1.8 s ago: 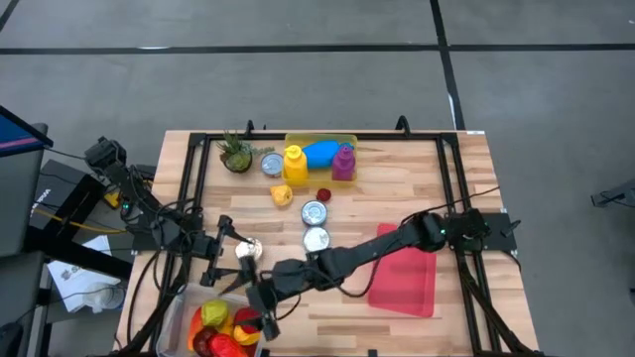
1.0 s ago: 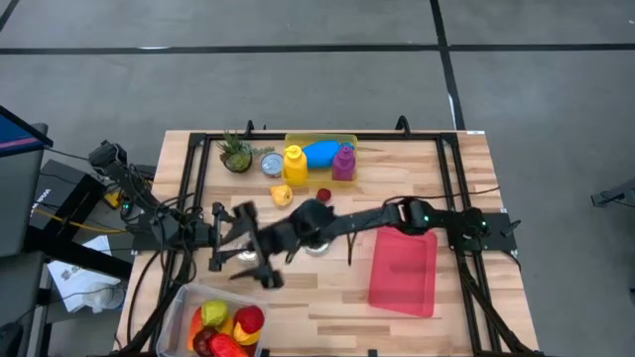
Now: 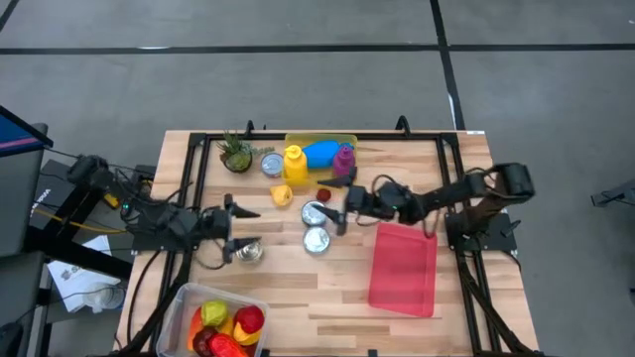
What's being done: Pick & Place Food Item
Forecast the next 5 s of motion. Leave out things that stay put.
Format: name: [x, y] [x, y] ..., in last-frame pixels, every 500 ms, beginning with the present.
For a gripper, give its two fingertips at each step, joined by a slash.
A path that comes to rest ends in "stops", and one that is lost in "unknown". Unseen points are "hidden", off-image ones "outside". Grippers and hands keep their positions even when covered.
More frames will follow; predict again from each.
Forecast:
yellow pear: [282, 195] [282, 195] [282, 195] [282, 195] [283, 194] [281, 197] [278, 201] [267, 219] [241, 257] [216, 295] [217, 312]
robot's left gripper: [261, 215]/[262, 236] [285, 185]/[293, 203] [282, 183]/[294, 201] [277, 183]/[291, 201] [275, 187]/[288, 204] [277, 191]/[283, 198] [273, 189]/[278, 196] [261, 222]/[259, 232] [206, 273]/[194, 280] [211, 297]/[200, 301] [219, 301]/[199, 309]
robot's right gripper: [310, 205]/[315, 183] [330, 224]/[333, 203] [331, 231]/[334, 211] [332, 233]/[334, 213] [332, 233]/[334, 213] [332, 233]/[334, 213] [332, 233]/[334, 213] [332, 233]/[334, 212] [331, 229]/[334, 209] stops

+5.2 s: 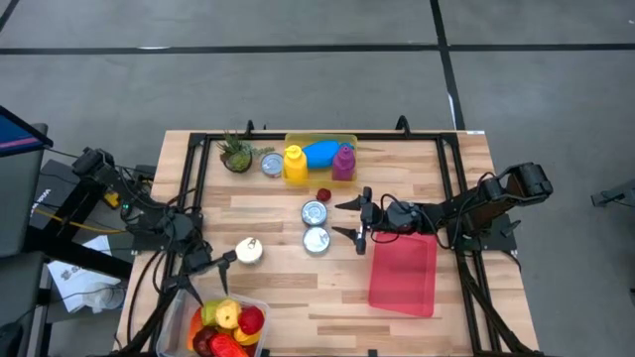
robot's left gripper: [226, 296]/[204, 308] [270, 232]/[262, 254] [297, 209]/[296, 226] [309, 200]/[315, 212] [316, 198]/[329, 210] [319, 196]/[336, 207] [314, 189]/[333, 197] [321, 193]/[339, 202] [323, 193]/[338, 201] [326, 195]/[332, 199] [326, 193]/[331, 198]
robot's right gripper: [331, 227]/[335, 207] [330, 218]/[336, 199] [331, 206]/[339, 190] [338, 227]/[343, 210] [347, 232]/[352, 213] stops

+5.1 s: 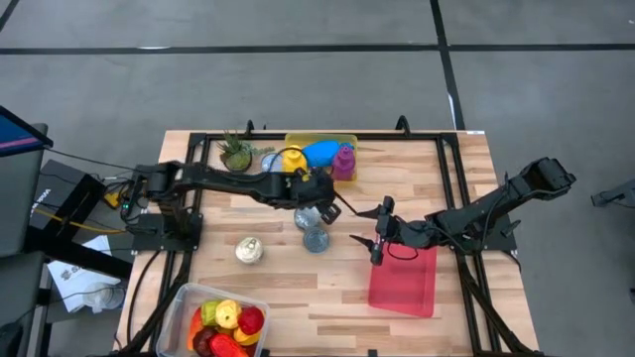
yellow pear: [228, 313] [228, 313] [228, 313] [228, 313] [228, 313] [231, 302] [232, 293] [232, 291] [233, 294] [238, 304] [243, 314]
small dark red fruit: hidden hidden [254, 251] [218, 294] [201, 308] [201, 306] [195, 296] [195, 295] [197, 299] [201, 310] [204, 321]
clear plastic bin of fruit: [213, 328] [213, 328] [213, 328] [213, 328] [213, 328] [216, 323] [219, 318] [220, 316] [223, 317] [230, 324] [236, 330]
robot's left gripper: [326, 191]/[331, 197] [309, 205]/[312, 213] [248, 247]/[241, 256] [222, 294]/[212, 299] [207, 307]/[197, 311] [213, 309]/[200, 316] [220, 304]/[202, 316] [217, 307]/[204, 317] [206, 317]/[196, 325] [201, 334]/[196, 338] [216, 325]/[215, 326]
robot's right gripper: [350, 235]/[355, 215] [350, 235]/[355, 215] [350, 231]/[355, 211] [349, 228]/[355, 209] [347, 227]/[353, 208] [347, 227]/[353, 208] [347, 227]/[353, 208] [338, 237]/[344, 216] [318, 243]/[324, 222] [317, 250]/[322, 228] [315, 252]/[320, 229]

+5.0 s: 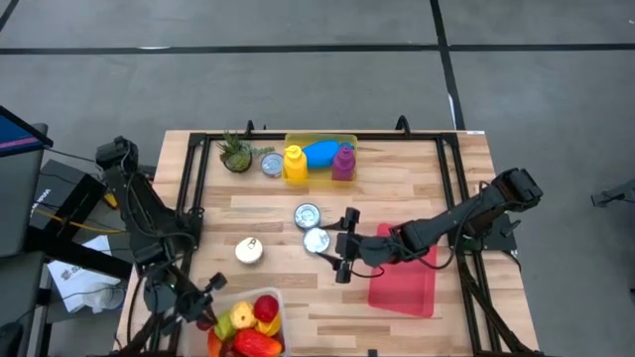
plain silver can: [316, 241] [316, 241] [316, 241] [316, 241] [316, 241] [314, 241] [311, 239] [319, 240] [336, 250] [358, 264] [375, 277]
robot's left gripper: [216, 325]/[215, 326] [221, 317]/[221, 317] [236, 286]/[236, 286] [255, 249]/[255, 250] [260, 208]/[262, 218] [257, 197]/[259, 208] [257, 200]/[259, 211] [258, 202]/[259, 212] stops
robot's right gripper: [315, 252]/[320, 229] [317, 258]/[321, 234] [316, 263]/[319, 240] [317, 265]/[318, 245] [325, 266]/[322, 246] [323, 264]/[319, 245] [317, 256]/[314, 246] [321, 254]/[321, 254] [329, 252]/[329, 252] [356, 264]/[356, 264] [378, 293]/[378, 293]

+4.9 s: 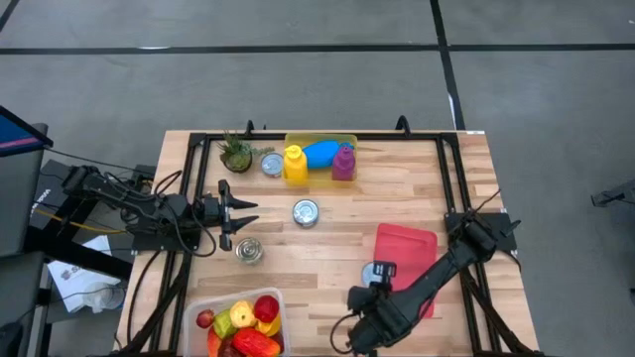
silver pull-tab can: [306, 212] [306, 212] [306, 212] [306, 212] [306, 212] [306, 212] [306, 212] [305, 212] [309, 209] [315, 212] [326, 229]
robot's right gripper: [374, 288]/[374, 288] [389, 306]/[389, 306] [374, 296]/[374, 296] [375, 297]/[375, 293] [359, 284]/[362, 267] [317, 245]/[318, 225] [310, 234]/[308, 216] [313, 222]/[312, 216] [315, 217]/[315, 216] [316, 223]/[316, 223] [324, 236]/[324, 236]

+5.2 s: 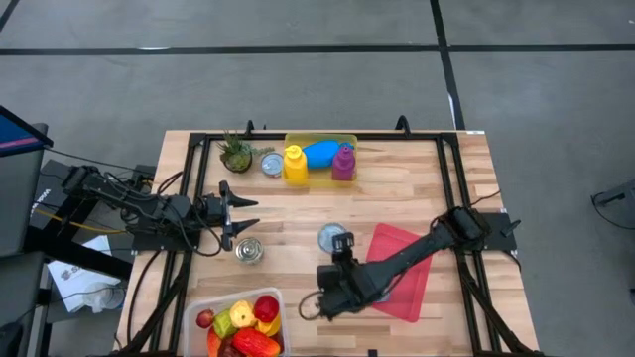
silver pull-tab can: [332, 238] [370, 272] [377, 282] stops
robot's left gripper: [259, 203]/[260, 218] [259, 204]/[260, 219] [259, 203]/[260, 219] [259, 203]/[260, 219] [259, 204]/[260, 219] [259, 205]/[260, 221] [260, 208]/[260, 224] [260, 209]/[260, 225] [263, 201]/[267, 216] [269, 170]/[275, 186] [270, 168]/[278, 181]
robot's right gripper: [333, 250]/[333, 250] [367, 283]/[367, 283] [381, 296]/[381, 296] [375, 295]/[375, 295] [375, 299]/[378, 288] [341, 298]/[347, 276] [281, 342]/[280, 314] [258, 303]/[256, 276] [334, 245]/[336, 221] [361, 239]/[362, 216] [363, 240]/[364, 218]

